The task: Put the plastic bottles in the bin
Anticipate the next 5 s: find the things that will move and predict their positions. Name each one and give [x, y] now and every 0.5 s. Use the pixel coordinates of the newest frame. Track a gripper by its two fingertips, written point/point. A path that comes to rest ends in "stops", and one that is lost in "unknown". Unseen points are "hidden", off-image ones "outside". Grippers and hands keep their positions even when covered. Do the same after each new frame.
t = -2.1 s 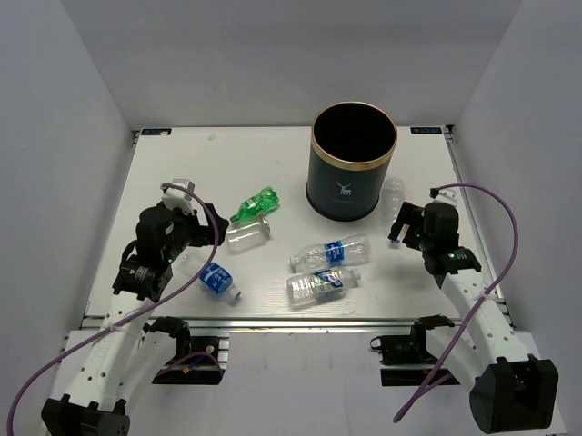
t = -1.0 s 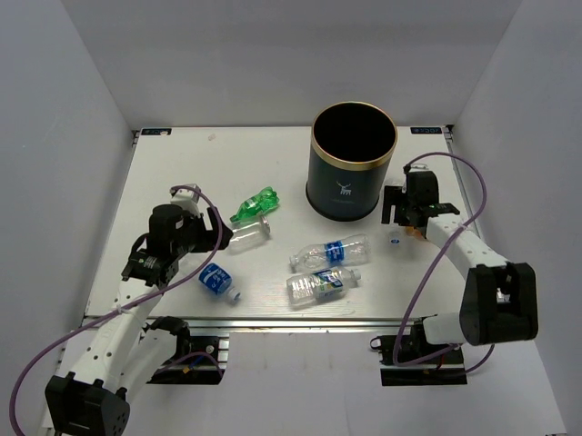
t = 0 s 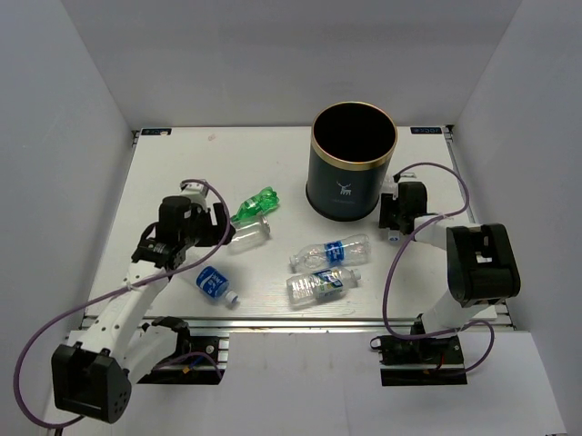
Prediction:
clear unlabelled bottle: [392, 209] [411, 186] [407, 121] [368, 98] [343, 133] hidden hidden hidden [366, 163] [366, 163] hidden
clear wide-mouth jar: [248, 233] [248, 233] [248, 233] [248, 233] [248, 233] [248, 233] [248, 233] [265, 206] [299, 151] [351, 112] [351, 129]
robot's left gripper: [211, 230]/[235, 230] [220, 224]/[246, 229] [219, 214]/[245, 226] [221, 214]/[246, 227] [221, 216]/[246, 230] [234, 212]/[255, 230] [230, 231]/[250, 251] [235, 239]/[250, 255] [280, 174]/[299, 190] [342, 119]/[361, 132] [345, 117]/[372, 133]
robot's right gripper: [382, 219]/[399, 220] [401, 202]/[420, 206] [397, 122]/[417, 123] [357, 117]/[372, 117] [339, 128]/[362, 124] [350, 105]/[376, 97] [357, 207]/[379, 194] [357, 223]/[377, 209] [379, 215]/[379, 215] [380, 218]/[380, 218] [365, 223]/[387, 216]

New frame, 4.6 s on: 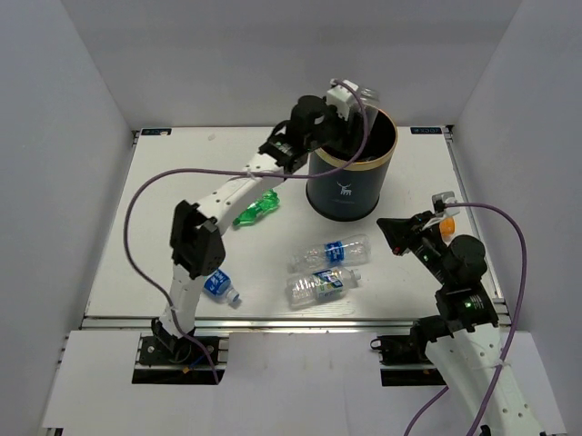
clear wide-mouth jar: [360, 118] [349, 131] [340, 142] stops
clear bottle with green-blue label: [322, 285] [322, 285] [322, 285] [322, 285] [322, 285] [322, 285] [308, 272] [316, 221] [332, 160] [344, 123] [343, 162]
robot's left gripper: [350, 125]/[369, 137] [341, 109]/[369, 125] [253, 177]/[282, 198] [230, 217]/[259, 235] [219, 221]/[249, 238] [217, 222]/[247, 238] [202, 232]/[235, 235] [192, 252]/[224, 243] [193, 267]/[224, 253] [193, 281]/[222, 265] [197, 290]/[225, 274]
robot's right gripper: [378, 219]/[379, 218] [363, 224]/[385, 215] [341, 250]/[350, 233] [324, 268]/[326, 238] [331, 289]/[326, 259] [336, 296]/[329, 269] [324, 292]/[319, 269] [312, 188]/[330, 164] [332, 100]/[357, 89] [331, 132]/[358, 120] [355, 147]/[386, 135]

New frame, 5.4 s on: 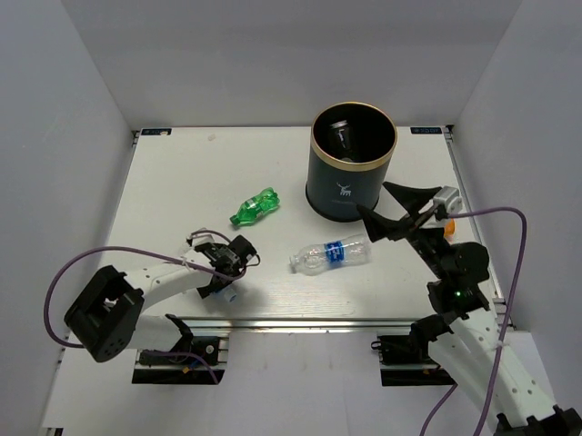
clear bottle with blue label: [208, 274] [227, 229] [302, 146] [349, 106] [368, 123] [372, 146] [365, 145] [364, 144] [364, 144] [364, 144] hidden
clear bottle with blue label: [331, 253] [331, 253] [331, 253] [331, 253] [331, 253] [331, 253] [331, 253] [331, 255] [324, 255] [324, 206] [331, 120]
robot's left gripper: [205, 288]/[225, 276] [224, 245]/[244, 236] [299, 161]/[319, 169] [342, 99]/[363, 110] [339, 113]/[368, 125] [264, 112]/[301, 127] [236, 191]/[269, 202] [219, 192]/[253, 201] [212, 193]/[247, 199] [211, 200]/[243, 205] [237, 200]/[263, 217]
robot's right gripper: [358, 202]/[383, 182] [366, 221]/[367, 220] [351, 246]/[364, 234] [343, 269]/[355, 253] [342, 268]/[357, 250] [333, 265]/[346, 245] [327, 253]/[332, 224] [336, 263]/[332, 235] [330, 260]/[328, 255] [305, 219]/[307, 200] [320, 122]/[335, 110]

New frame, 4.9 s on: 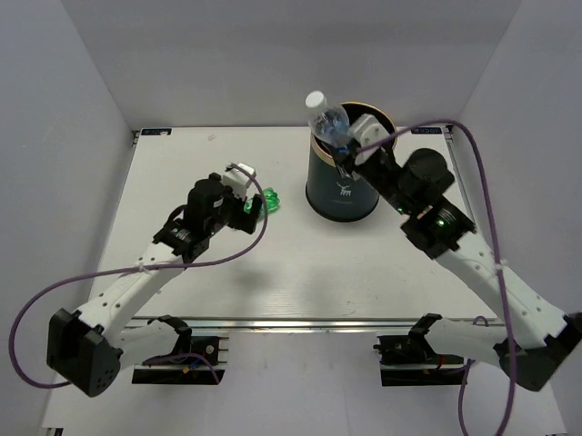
clear bottle with blue label: [337, 134] [336, 124] [350, 143] [349, 150] stops
green bottle: [256, 206] [256, 206] [256, 206] [256, 206] [257, 202] [269, 115] [315, 112] [340, 113] [367, 147] stops
robot's left gripper: [231, 197]/[259, 212] [246, 193]/[269, 212] [251, 187]/[273, 205] [247, 193]/[268, 210] [254, 202]/[266, 211] [263, 101]/[282, 110] [317, 107]/[330, 115] [343, 99]/[354, 106] [350, 105]/[372, 112] [239, 140]/[271, 150] [210, 204]/[242, 213]
robot's right gripper: [323, 139]/[338, 124] [333, 106]/[361, 93] [346, 139]/[377, 127] [365, 205]/[393, 187] [370, 219]/[396, 199] [386, 215]/[387, 215] [394, 220]/[394, 220] [388, 230]/[389, 230] [383, 233]/[395, 232] [406, 216]/[427, 235] [410, 215]/[428, 241]

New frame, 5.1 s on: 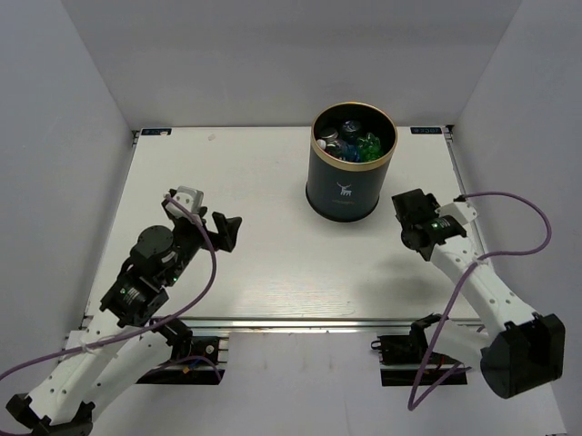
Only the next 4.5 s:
orange bottle: hidden hidden [433, 227] [432, 227] [427, 216] [400, 161] [364, 115] [351, 126] stops
robot's left gripper: [208, 207]/[240, 217] [202, 214]/[233, 224] [203, 215]/[235, 226] [204, 215]/[236, 225] [205, 214]/[237, 224] [205, 215]/[237, 224] [206, 215]/[238, 224] [206, 216]/[238, 225] [209, 215]/[241, 227] [218, 214]/[248, 229]
robot's right gripper: [413, 219]/[431, 245] [420, 220]/[437, 244] [430, 213]/[447, 235] [431, 221]/[446, 238] [426, 212]/[439, 224] [394, 142]/[411, 145] [351, 103]/[366, 102] [334, 109]/[358, 109] [361, 101]/[390, 98] [376, 198]/[399, 194]

